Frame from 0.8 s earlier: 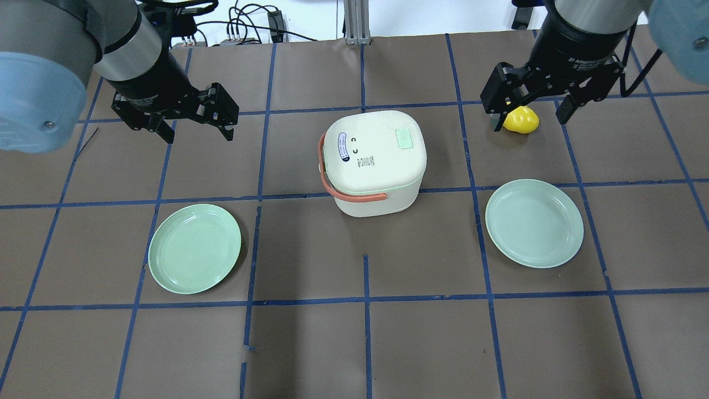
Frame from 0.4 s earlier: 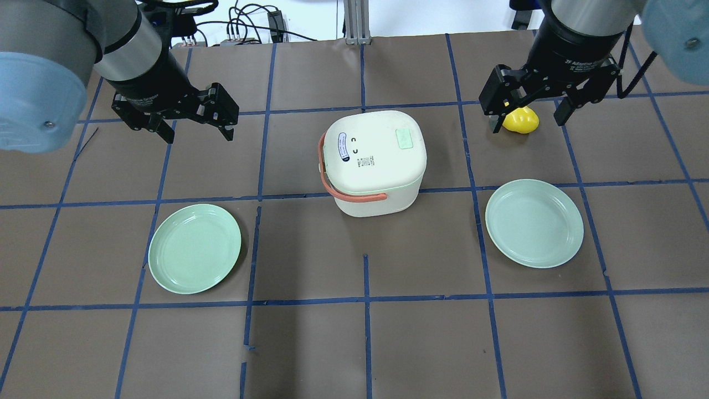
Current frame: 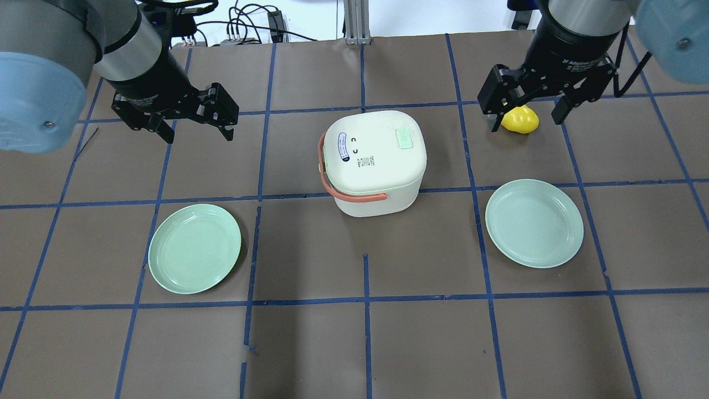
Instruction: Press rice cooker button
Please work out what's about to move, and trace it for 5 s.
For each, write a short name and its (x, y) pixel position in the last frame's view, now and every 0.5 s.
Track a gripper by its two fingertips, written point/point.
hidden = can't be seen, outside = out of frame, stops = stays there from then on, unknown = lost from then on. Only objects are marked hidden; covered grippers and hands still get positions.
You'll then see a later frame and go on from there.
robot's right gripper: (494, 126)/(553, 120) (495, 125)/(554, 117) (495, 126)/(554, 118) (495, 125)/(555, 117) (491, 121)/(551, 116) (463, 122)/(521, 120) (421, 120)/(470, 119) (421, 128)/(430, 128) (408, 119)/(414, 119) (402, 122)/(408, 122) (401, 127)/(407, 127)

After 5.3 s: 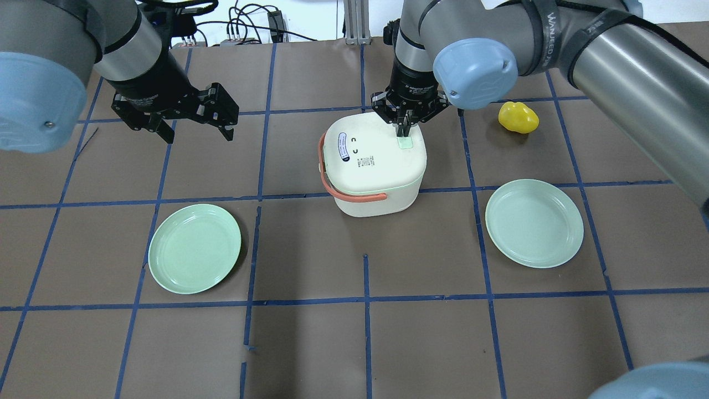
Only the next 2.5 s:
robot's right gripper: (400, 131)/(406, 131) (401, 136)/(406, 136) (400, 118)/(411, 118) (404, 89)/(449, 85) (447, 98)/(508, 89) (474, 108)/(535, 98)

